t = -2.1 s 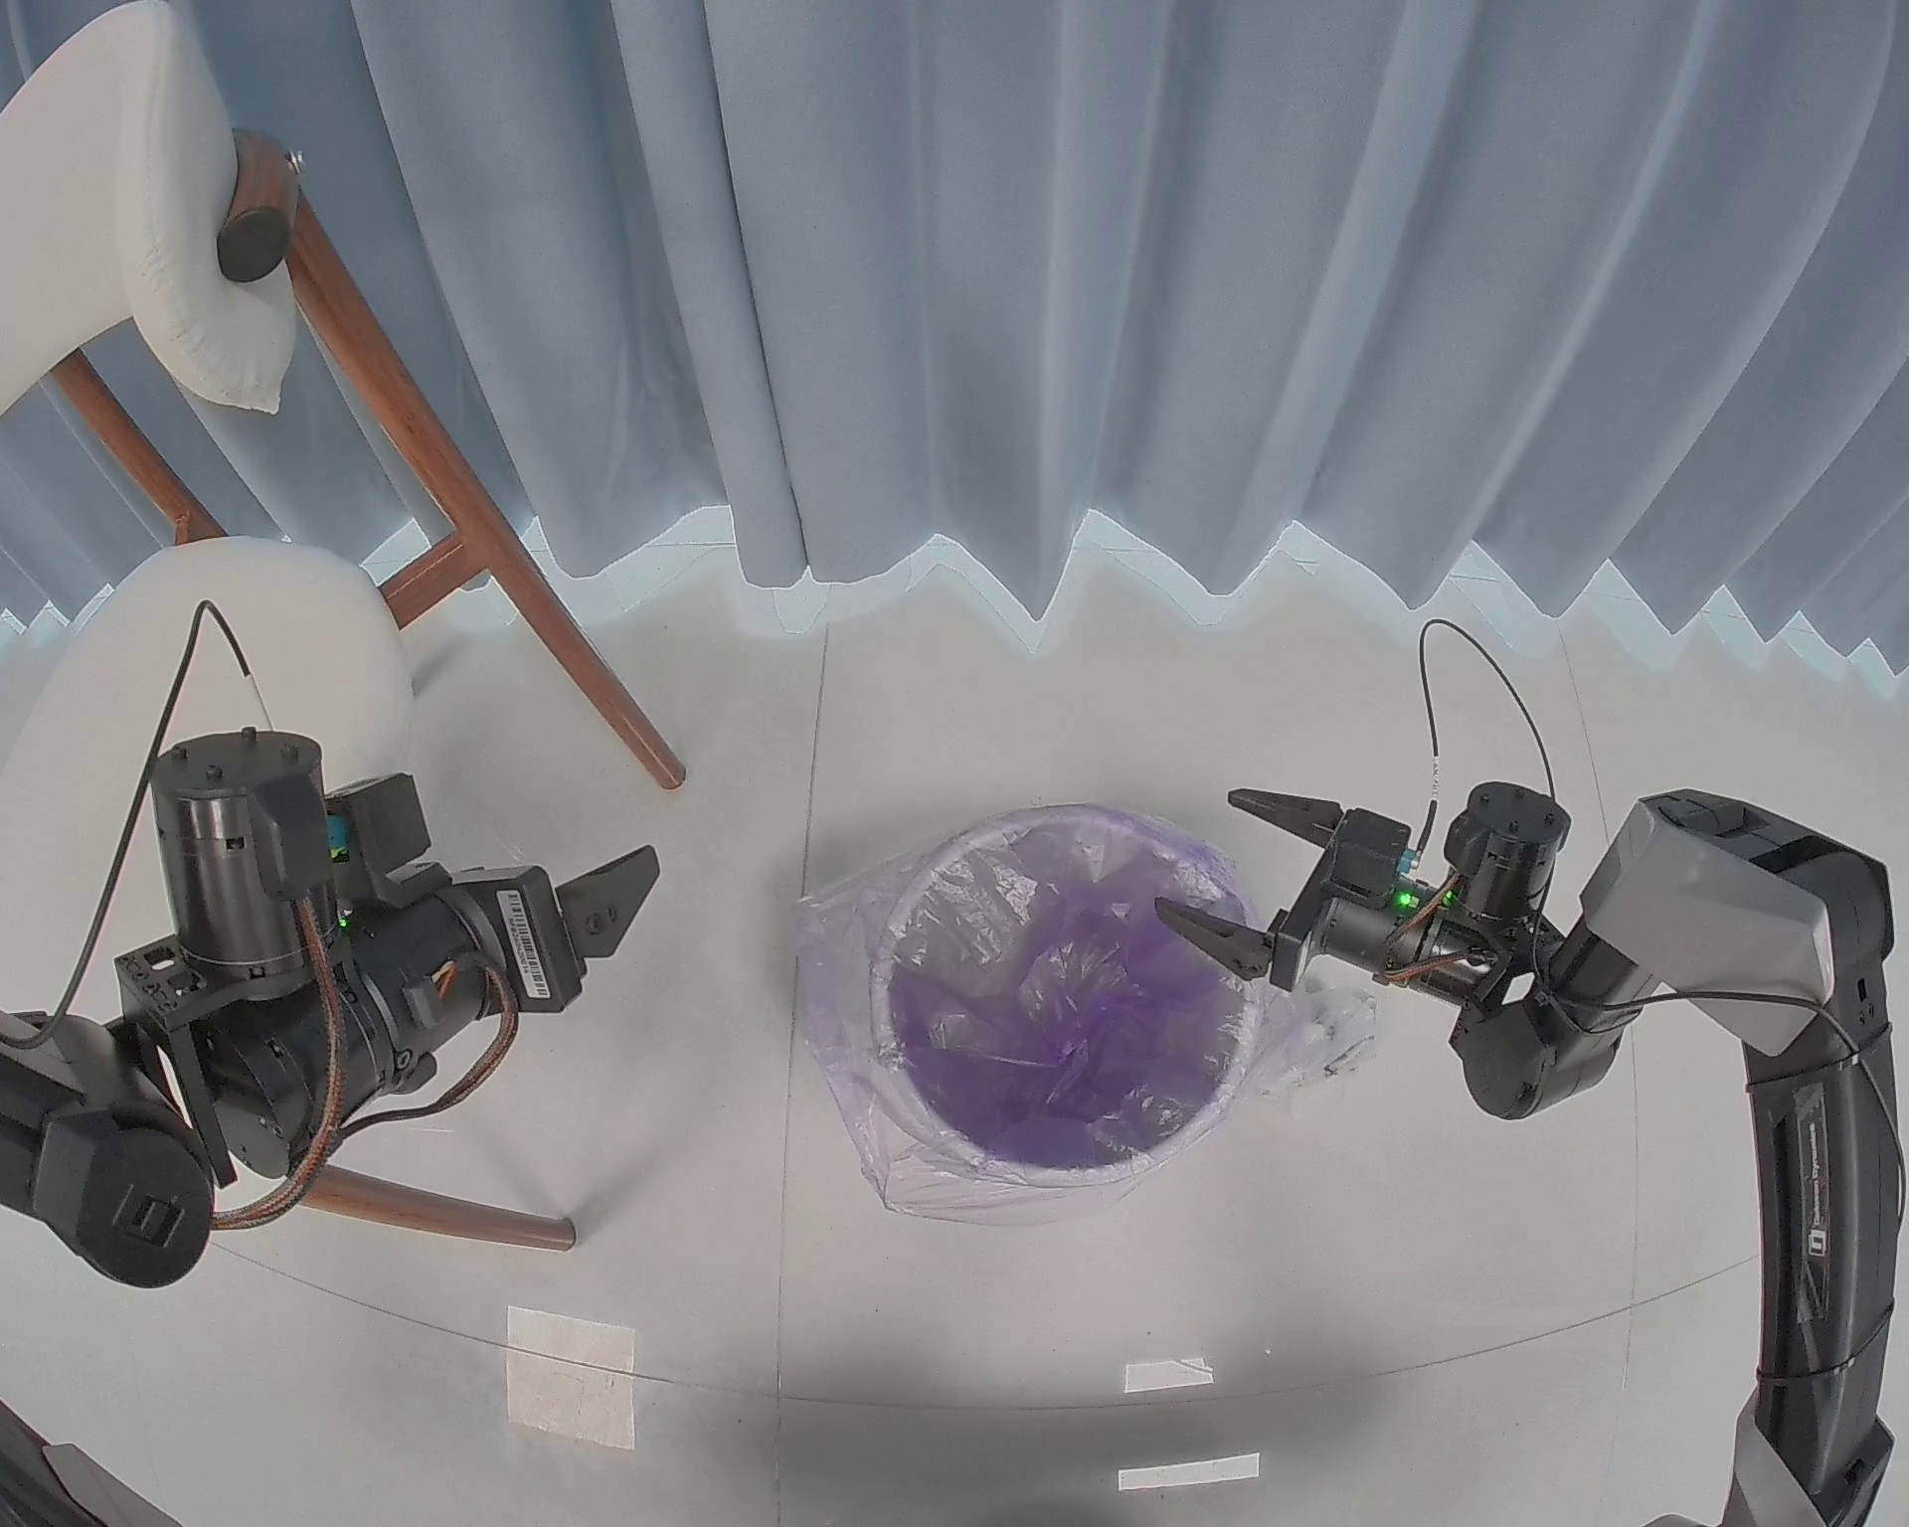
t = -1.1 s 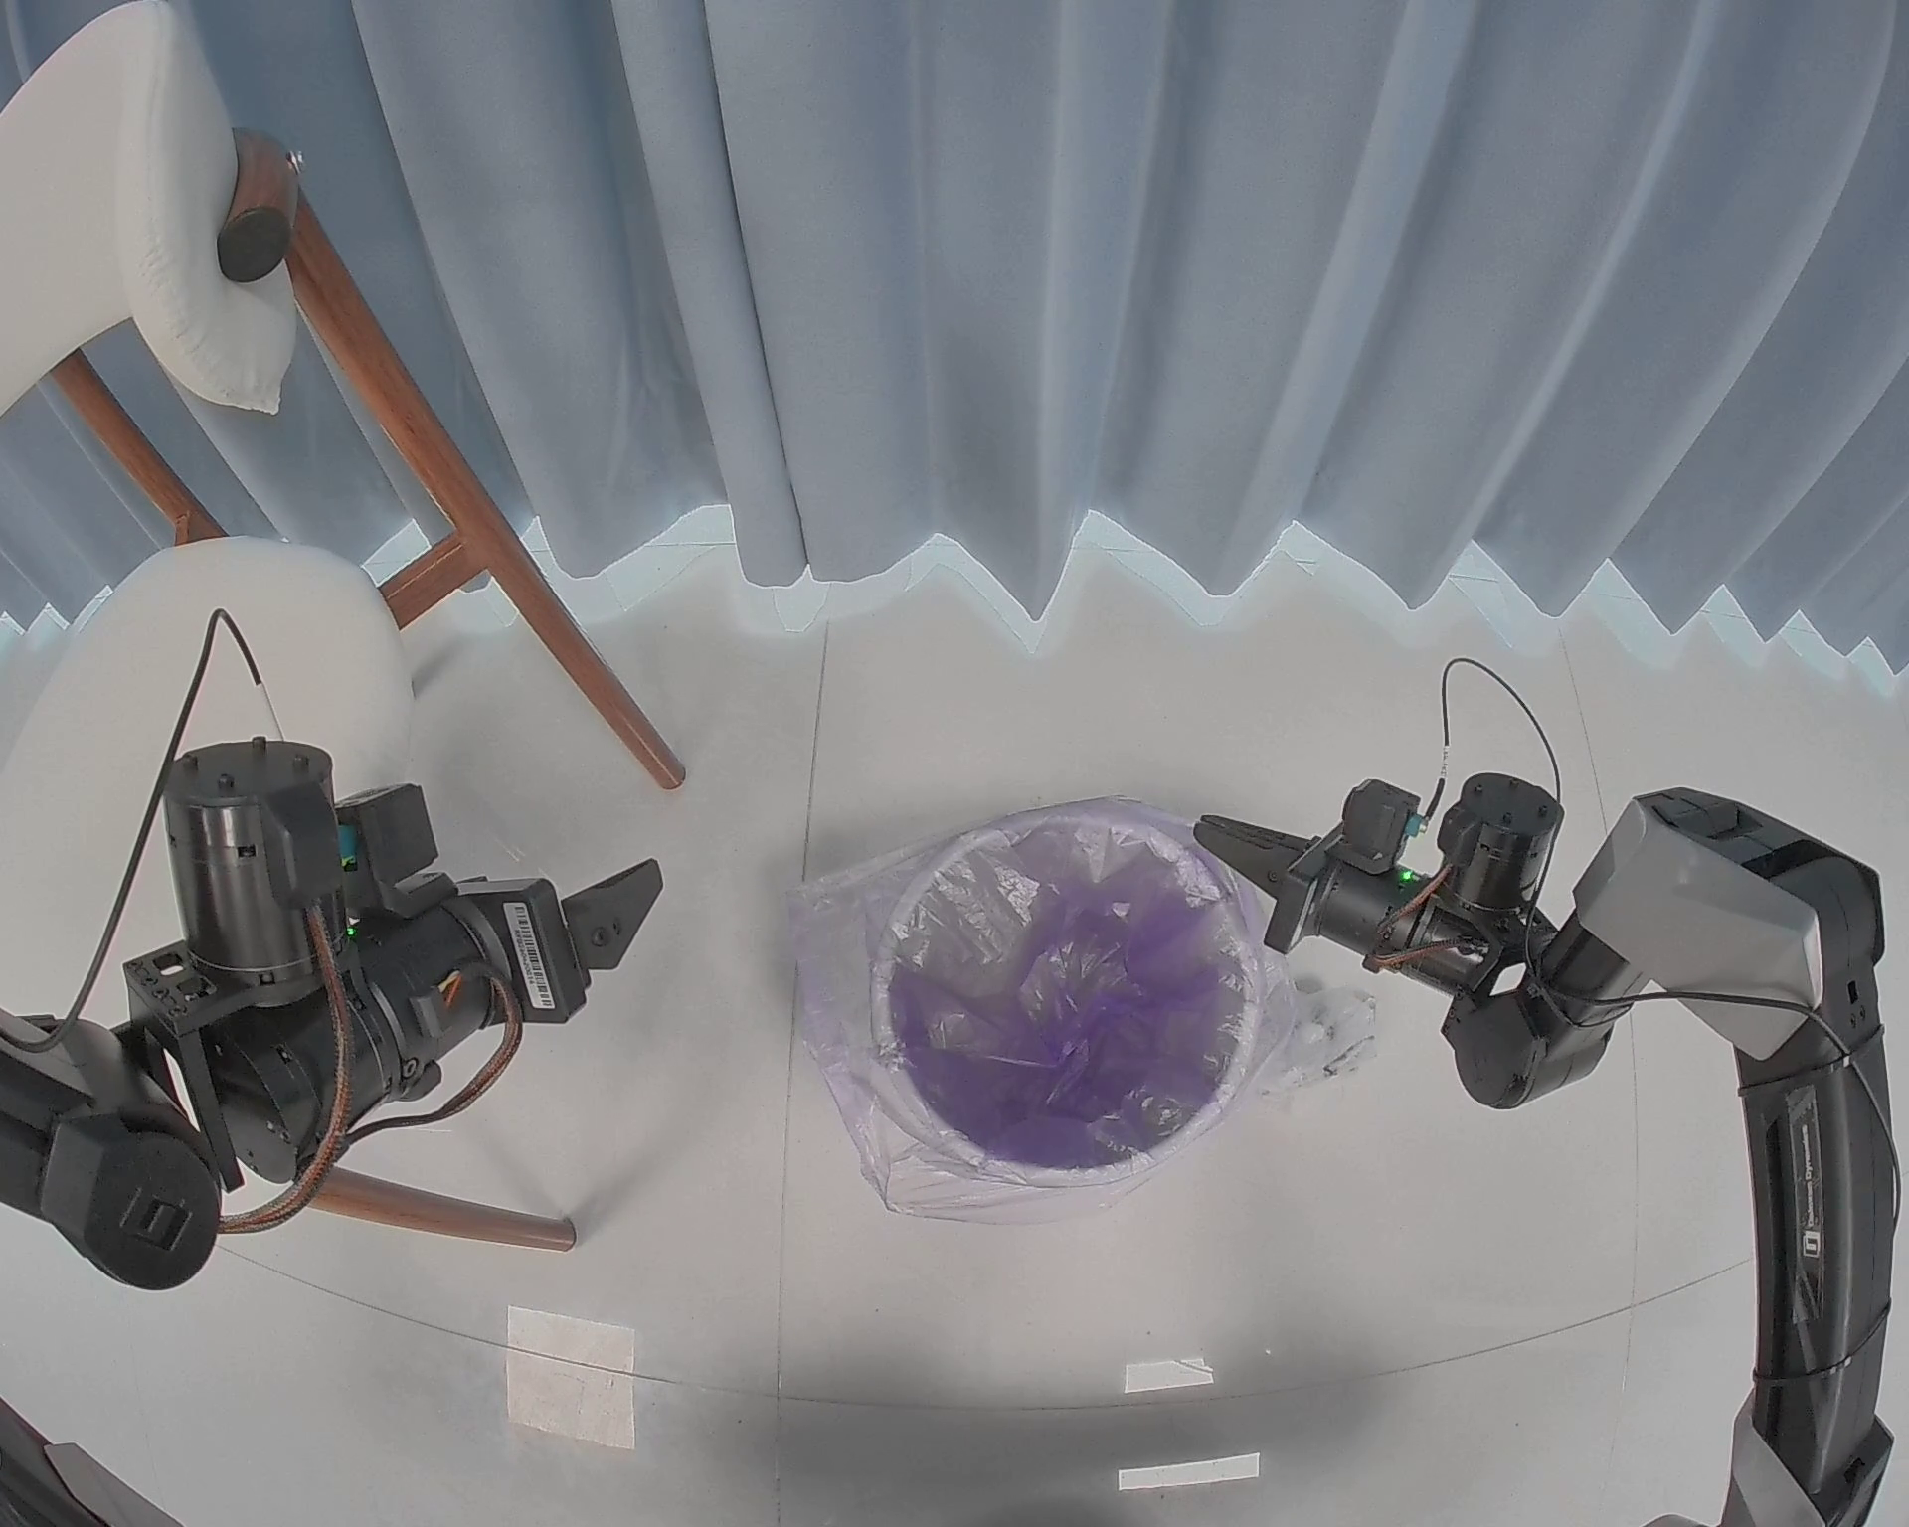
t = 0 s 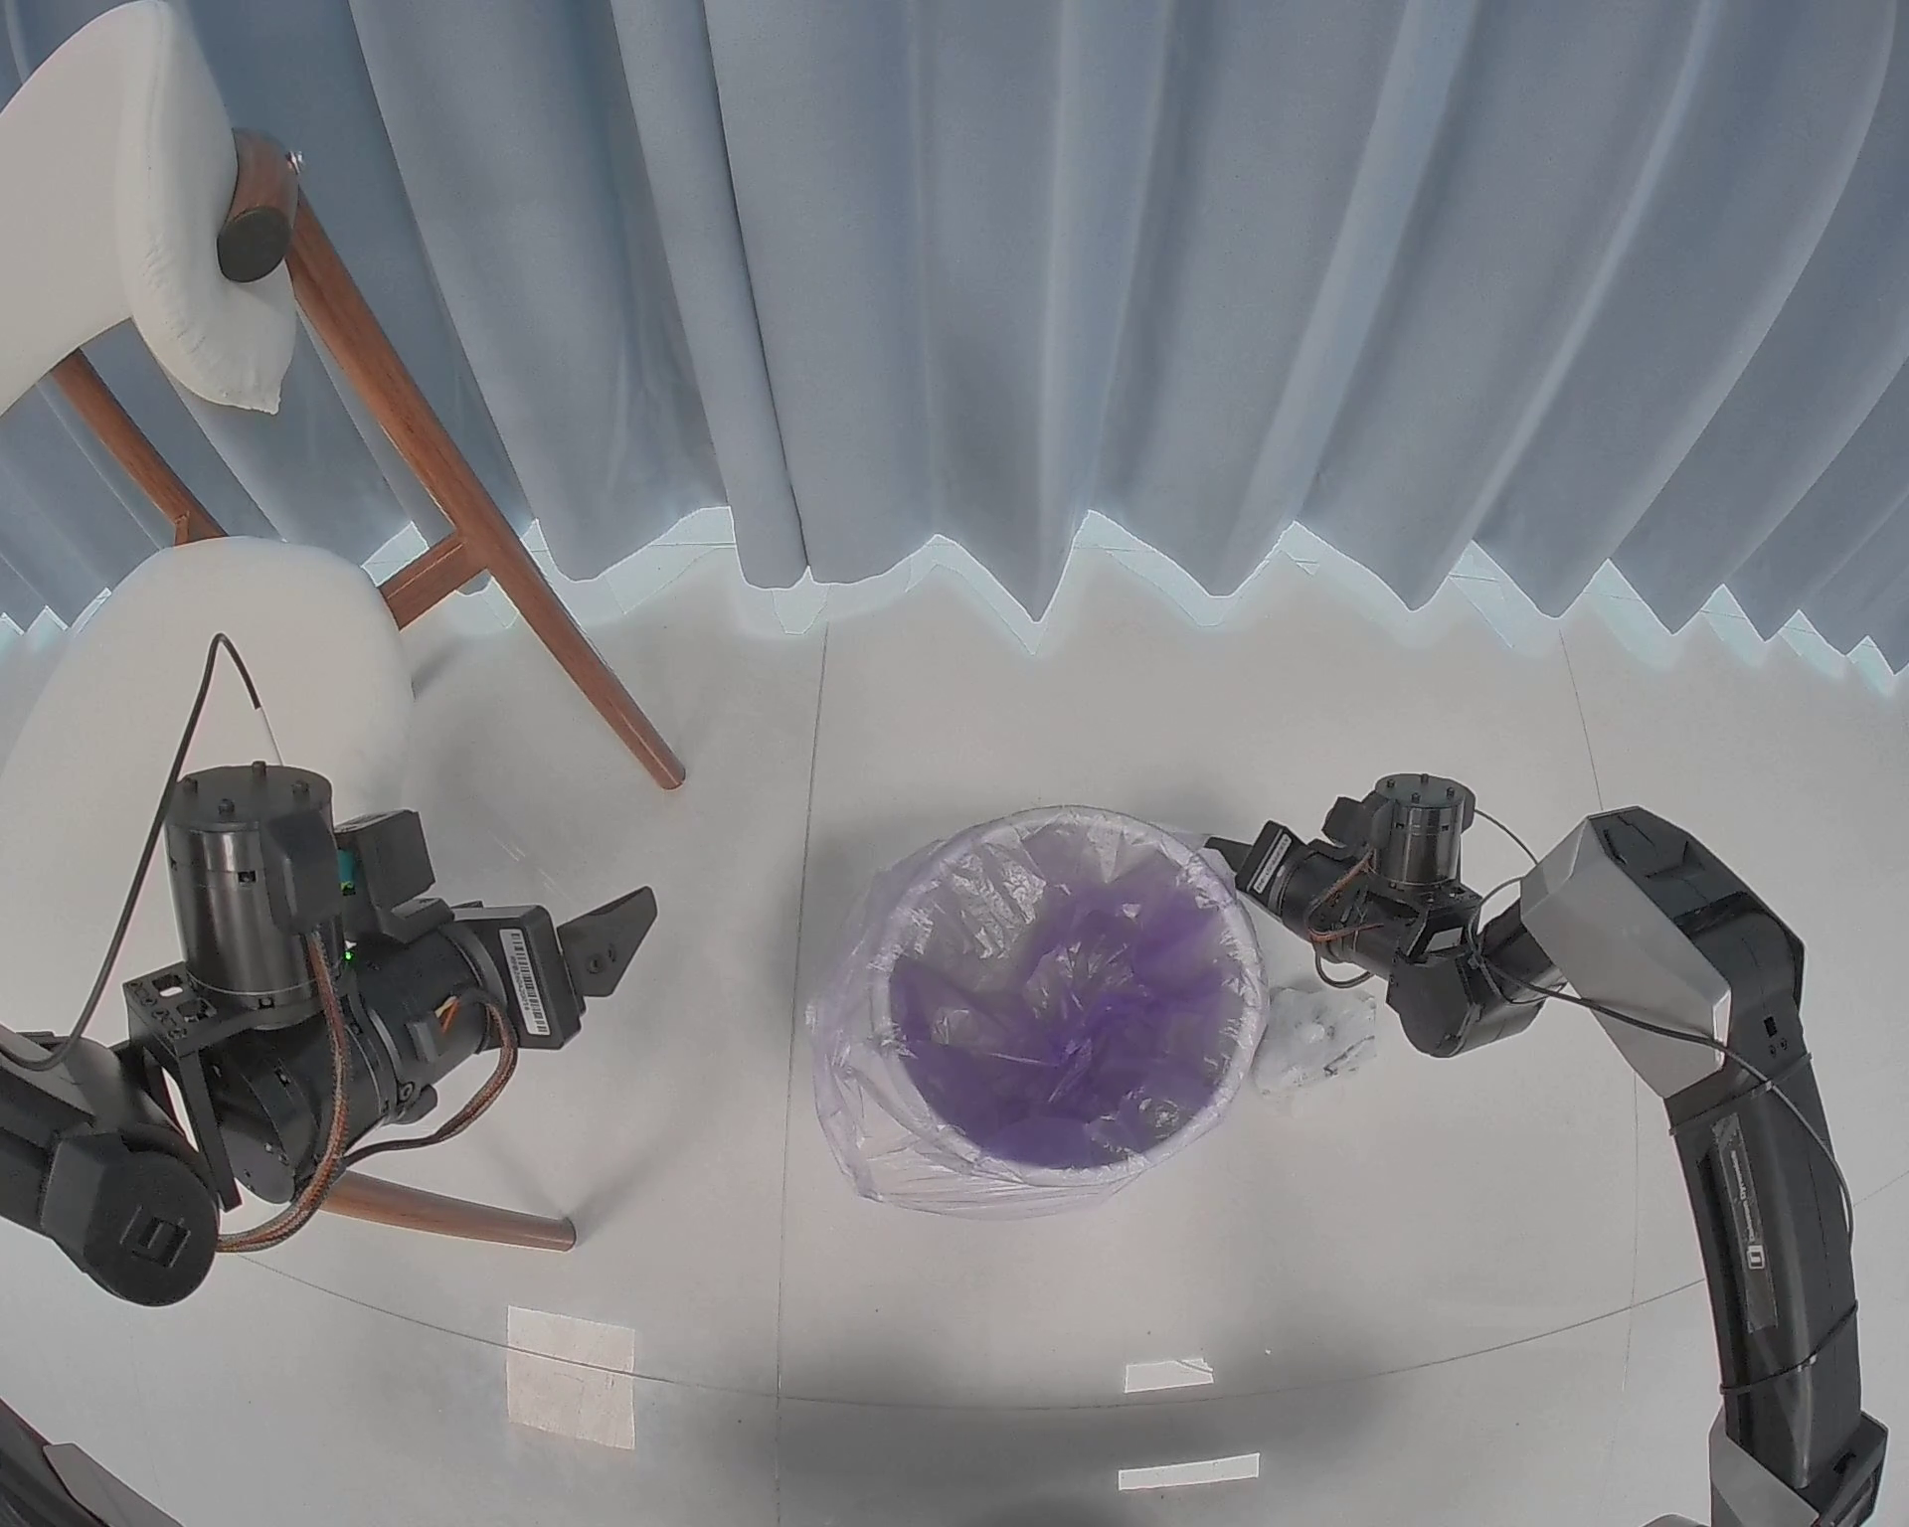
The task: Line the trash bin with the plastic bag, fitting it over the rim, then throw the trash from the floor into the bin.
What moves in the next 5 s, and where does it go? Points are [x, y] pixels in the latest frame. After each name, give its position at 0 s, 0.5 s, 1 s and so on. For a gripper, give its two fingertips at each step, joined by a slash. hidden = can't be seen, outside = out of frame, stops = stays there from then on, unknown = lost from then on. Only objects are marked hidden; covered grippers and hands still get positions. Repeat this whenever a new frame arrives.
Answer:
purple plastic bag: [1047, 1008] [1044, 1007] [1044, 1005] [1044, 1005] [1036, 993] [1027, 965] [1058, 951] [1077, 963] stops
round white trash bin: [1068, 996] [1068, 996] [1068, 996] [1068, 996] [1059, 985] [1046, 960] [1073, 948] [1095, 957] stops
robot's left gripper: [484, 912]/[644, 904] [497, 924]/[656, 919] [576, 898]/[733, 896] [737, 894]/[883, 892] [782, 910]/[917, 899] [845, 890]/[854, 888] [866, 882]/[874, 880] [832, 906]/[840, 903] [841, 908]/[847, 905] [843, 947]/[849, 944] [839, 966]/[846, 963]
robot's right gripper: [1213, 851]/[1217, 854] [1213, 836]/[1243, 858] [1357, 759]/[1418, 825] [1428, 770]/[1488, 845] [1434, 771]/[1493, 847] [1425, 785]/[1486, 860] [1421, 794]/[1484, 868] [1418, 802]/[1485, 869] [1414, 821]/[1482, 888] stops

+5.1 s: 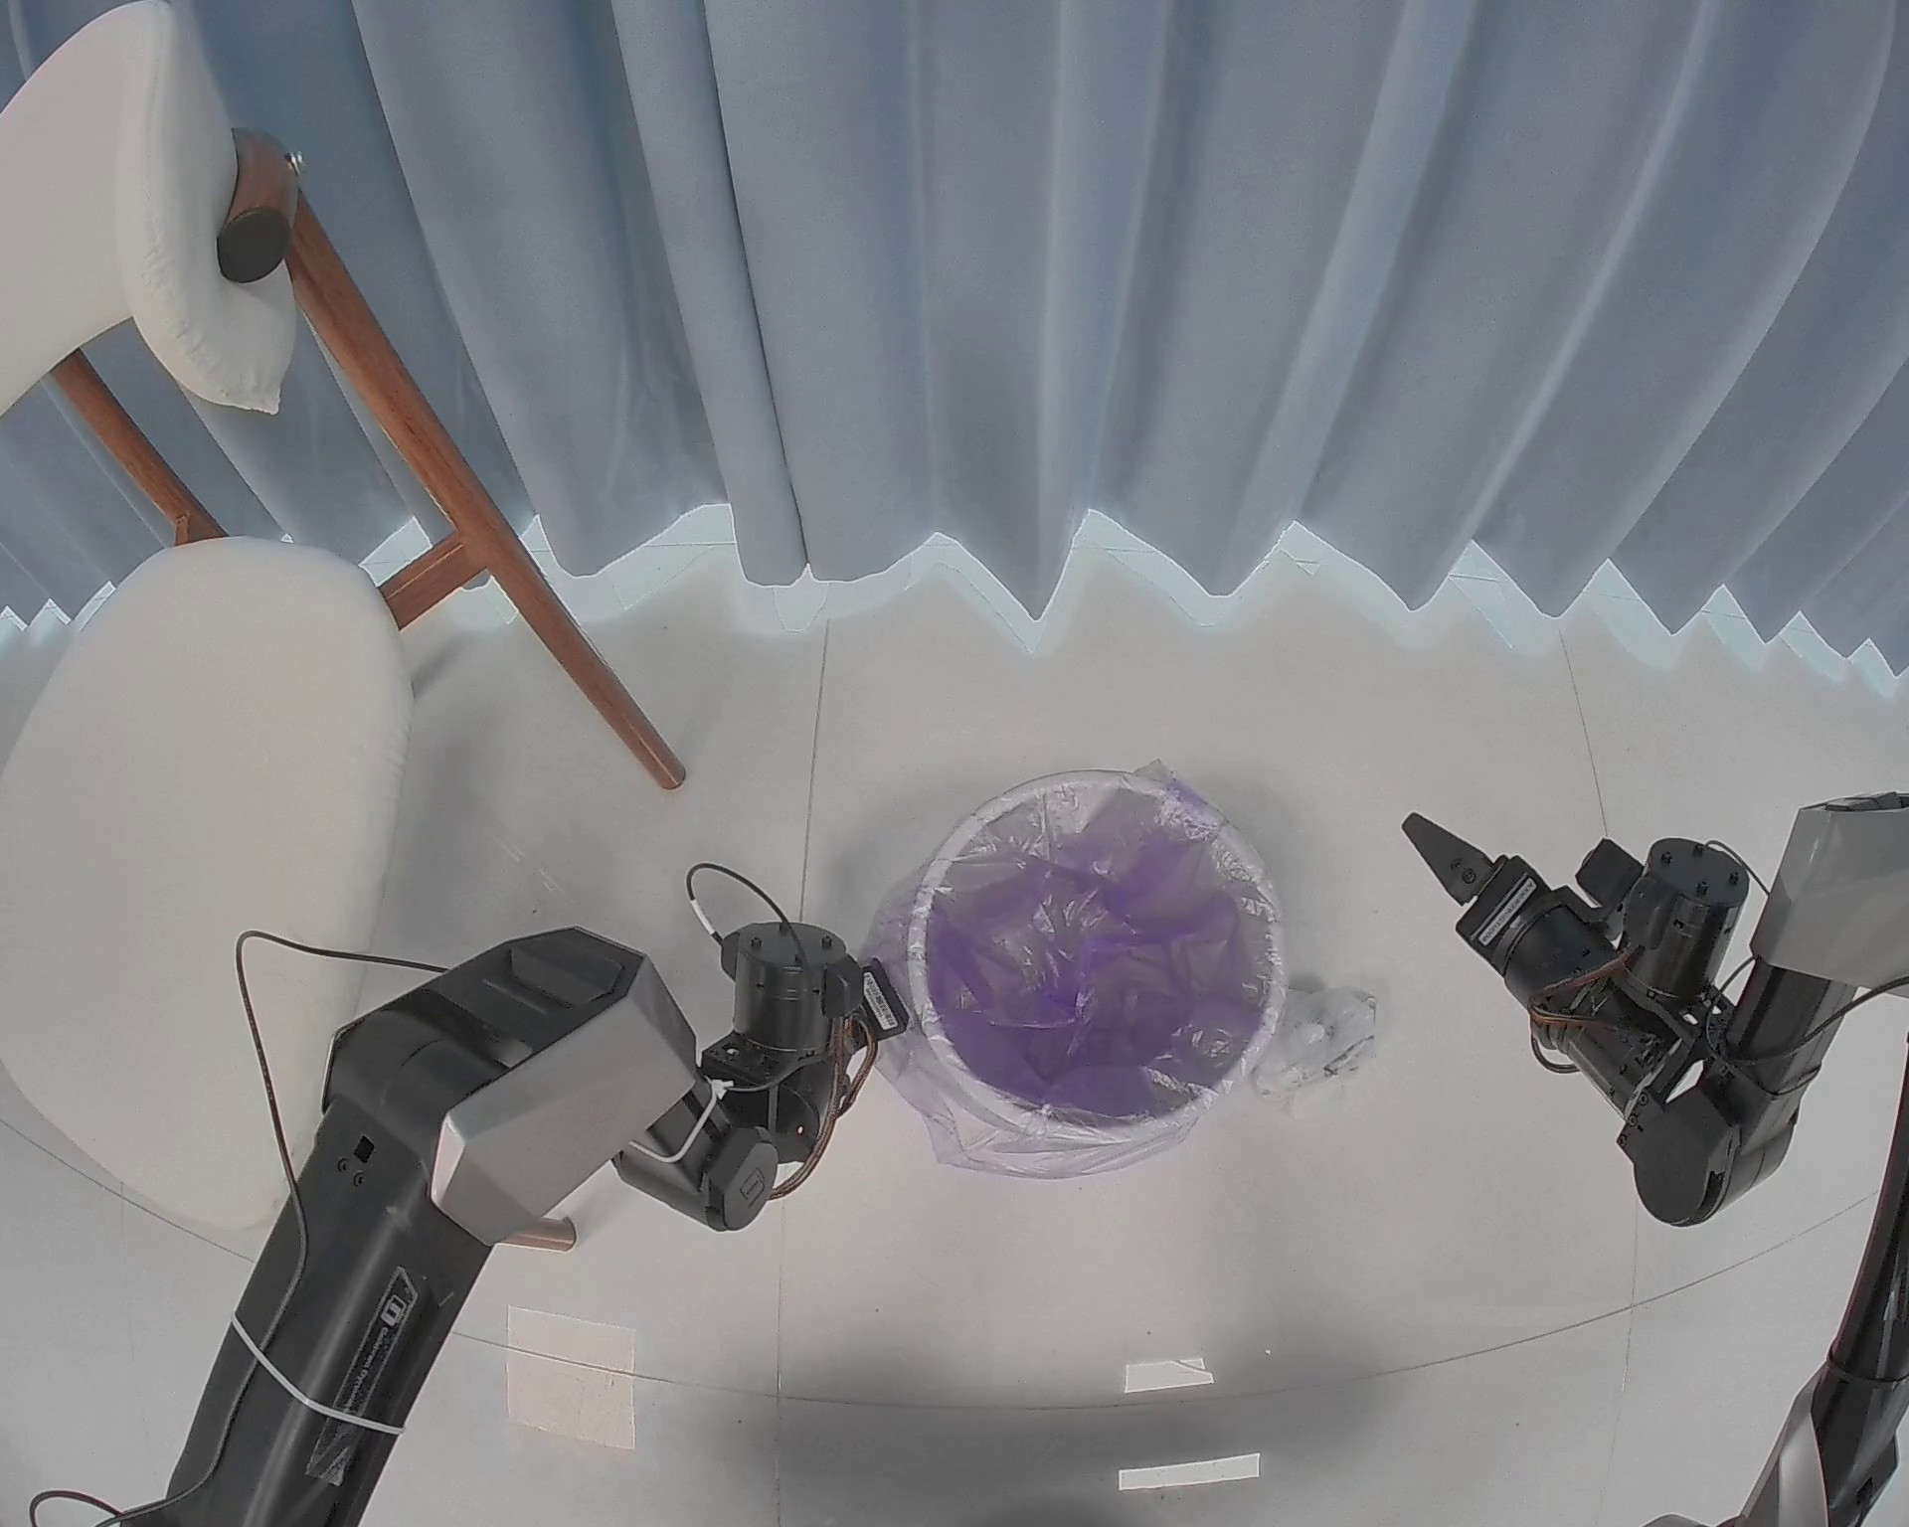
robot's left gripper: [841, 968]/[848, 965] [753, 1024]/[872, 987] [629, 1104]/[768, 1074] [608, 1158]/[759, 1153] [607, 1152]/[760, 1147] [609, 1153]/[762, 1147] [610, 1160]/[765, 1154] [611, 1163]/[766, 1158] [603, 1162]/[758, 1156] [583, 1149]/[735, 1132] [460, 1090]/[595, 1047]
robot's right gripper: [1413, 831]/[1481, 897] [1407, 863]/[1480, 923] [1336, 1033]/[1428, 1049] [1232, 1166]/[1331, 1142] [1196, 1136]/[1293, 1109] [1177, 1118]/[1273, 1091] [1176, 1159]/[1275, 1141] [1192, 1200]/[1298, 1189] [1196, 1122]/[1305, 1120] [1284, 1132]/[1391, 1129] [1426, 1060]/[1518, 1078]

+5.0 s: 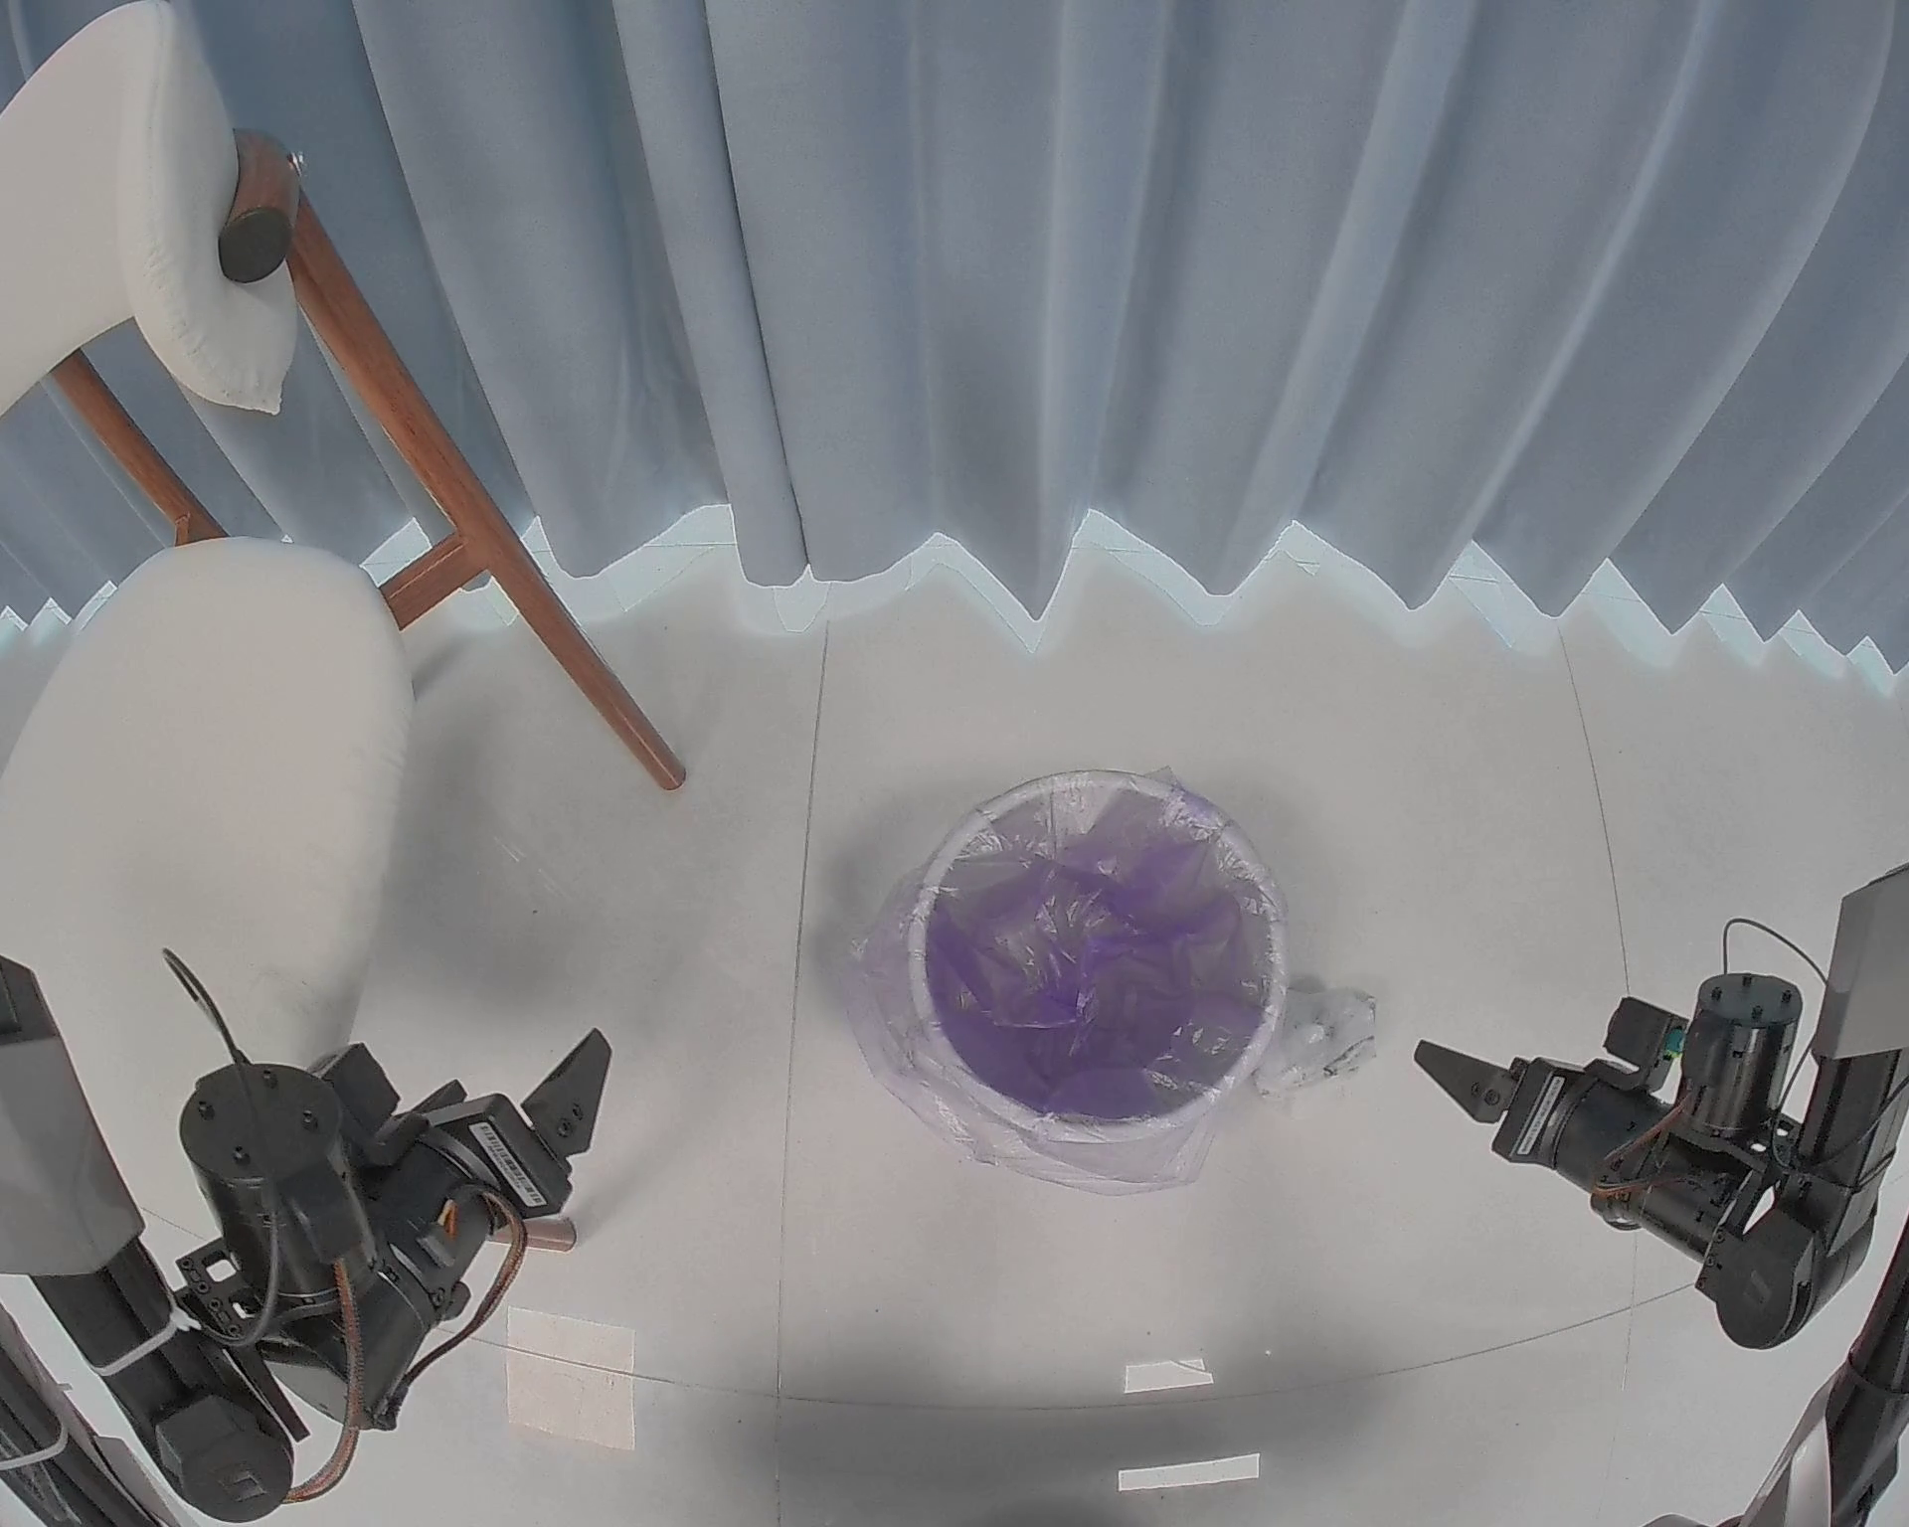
purple plastic bag: [1077, 972] [1077, 972] [1074, 954] [1067, 858] [1065, 817] stops
round white trash bin: [1095, 957] [1095, 957] [1095, 937] [1086, 840] [1083, 799] stops
crumpled white paper: [1312, 1035] [1312, 1035] [1312, 1020] [1303, 942] [1298, 910] stops
robot's left gripper: [460, 1090]/[595, 1047] [378, 1017]/[497, 953] [445, 1057]/[574, 1008] [637, 1080]/[772, 1046] [787, 973]/[878, 909] [765, 975]/[811, 875] [822, 1027]/[888, 940] [847, 1026]/[917, 972] [887, 974]/[952, 927] [898, 959]/[944, 927] [921, 945]/[925, 942]
robot's right gripper: [1426, 1060]/[1518, 1078] [1406, 998]/[1503, 1017] [1413, 1004]/[1511, 1015] [1420, 1014]/[1515, 1026] [1366, 1010]/[1460, 1024] [1366, 1011]/[1458, 1044] [1320, 1031]/[1417, 1062] [1318, 1033]/[1414, 1068] [1315, 1031]/[1411, 1065] [1300, 1041]/[1397, 1073] [1301, 1042]/[1399, 1073]

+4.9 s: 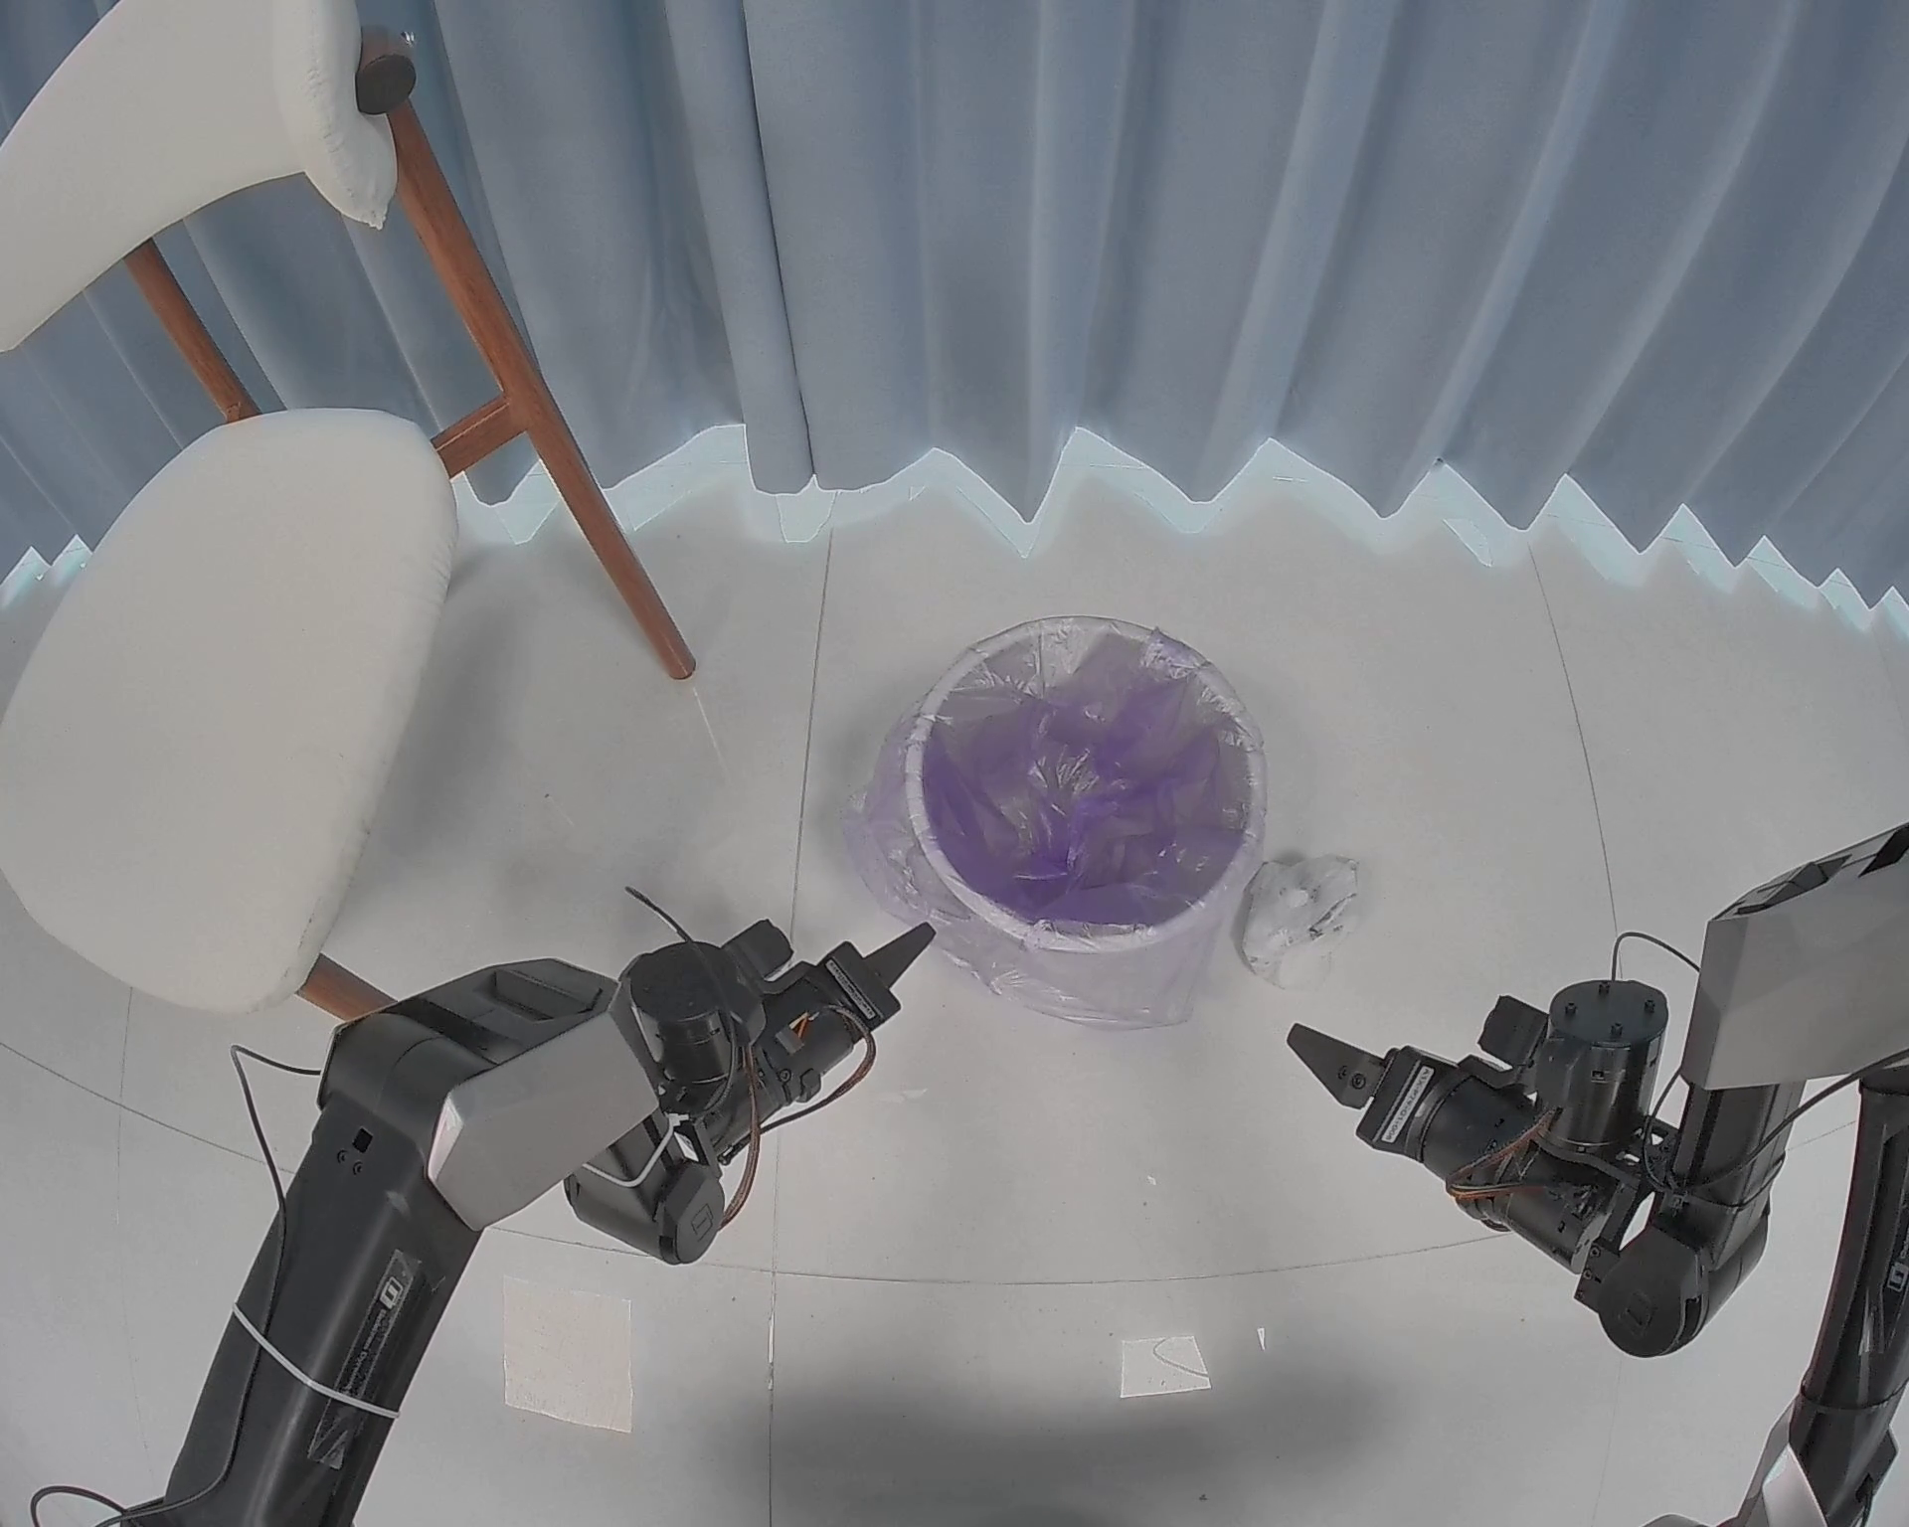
purple plastic bag: [1065, 817] [1065, 817] [1062, 814] [1059, 817] [1060, 820] [1061, 823] [1062, 826] [1062, 826] [1062, 826] [1062, 826] [1068, 865]
round white trash bin: [1083, 799] [1083, 799] [1083, 799] [1083, 799] [1083, 799] [1083, 799] [1083, 799] [1083, 799] [1083, 799] [1083, 799] [1086, 841]
robot's left gripper: [923, 934]/[925, 931] [911, 957]/[913, 954] [913, 945]/[917, 941] [914, 964]/[917, 960] [916, 983]/[948, 954] [858, 1038]/[939, 966] [734, 876]/[820, 773] [436, 922]/[540, 876] [350, 894]/[447, 844] [309, 893]/[390, 826] [317, 875]/[399, 809]
robot's right gripper: [1301, 1042]/[1399, 1073] [1302, 1046]/[1400, 1077] [1301, 1061]/[1400, 1093] [1299, 1067]/[1398, 1098] [1297, 1072]/[1396, 1102] [1308, 1076]/[1408, 1106] [1360, 1111]/[1460, 1142] [1411, 1050]/[1511, 1065] [1356, 920]/[1455, 939] [1320, 939]/[1414, 950] [1297, 962]/[1390, 971]

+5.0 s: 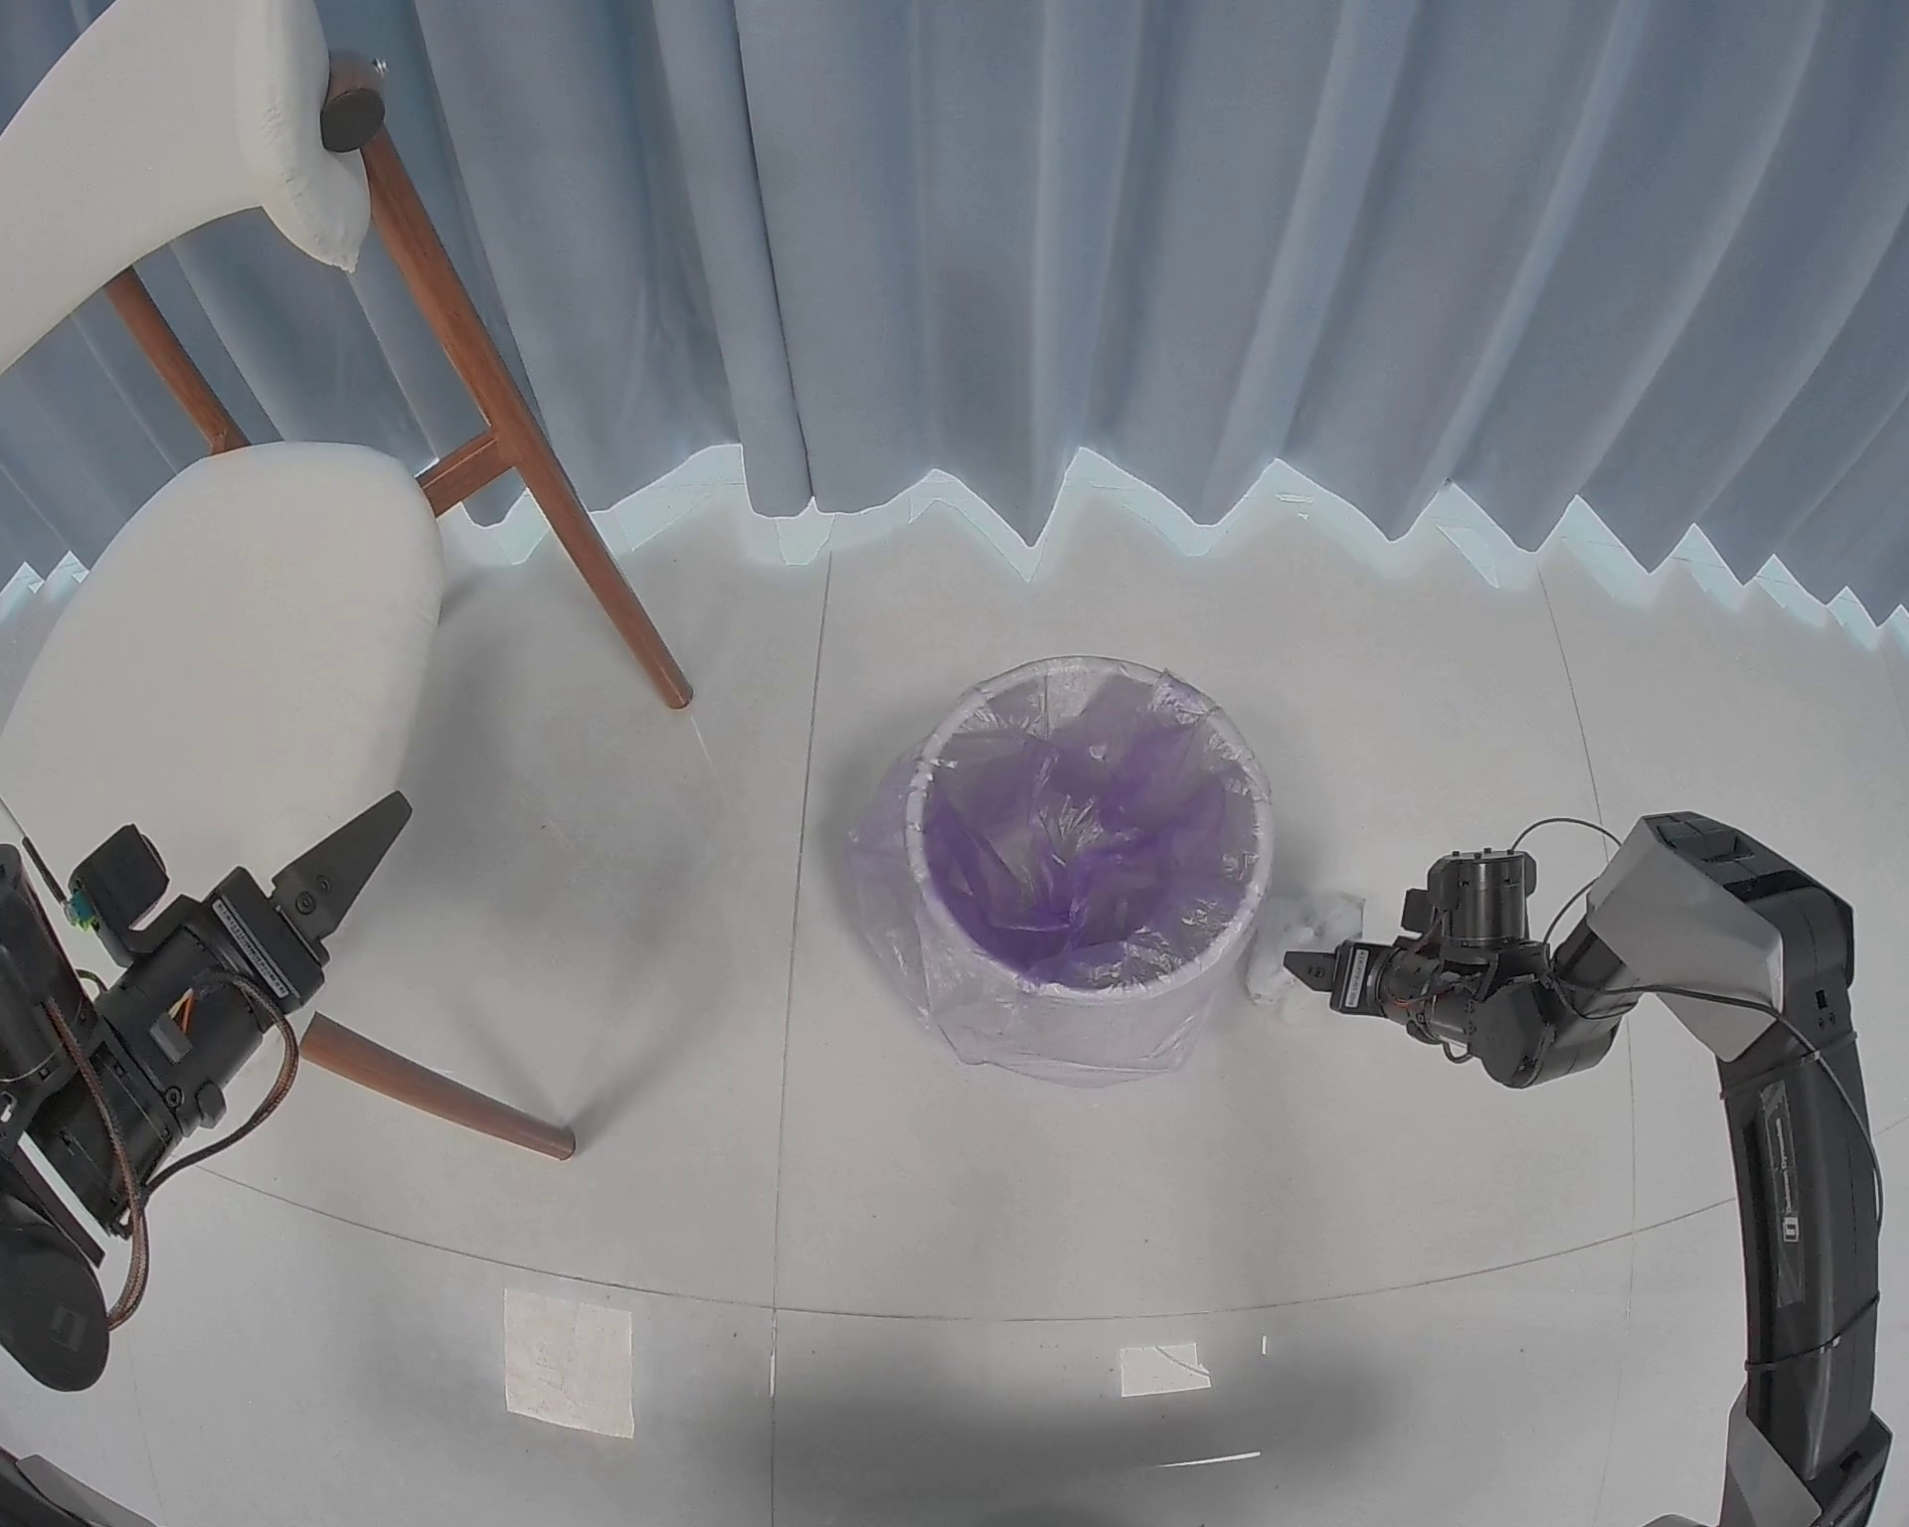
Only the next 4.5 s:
crumpled white paper: [1303, 945] [1301, 939] [1405, 833] [1312, 784] [1182, 772] [1090, 814] [1071, 906] stops
robot's left gripper: [317, 875]/[399, 809] [324, 871]/[408, 806] [315, 877]/[417, 837] [239, 873]/[346, 833] [156, 884]/[256, 831] [134, 926]/[231, 875] [118, 931]/[213, 880] [52, 929]/[142, 886] [40, 1059]/[136, 1067] [60, 1221]/[180, 1250]
robot's right gripper: [1297, 962]/[1390, 971] [1329, 950]/[1337, 951] [1443, 861]/[1451, 862] [1406, 742]/[1415, 741] [1202, 779]/[1212, 775] [1129, 822]/[1139, 818] [1103, 827]/[1218, 789] [1358, 716]/[1474, 693] [1687, 740]/[1774, 720] [1818, 1148]/[1907, 1082]

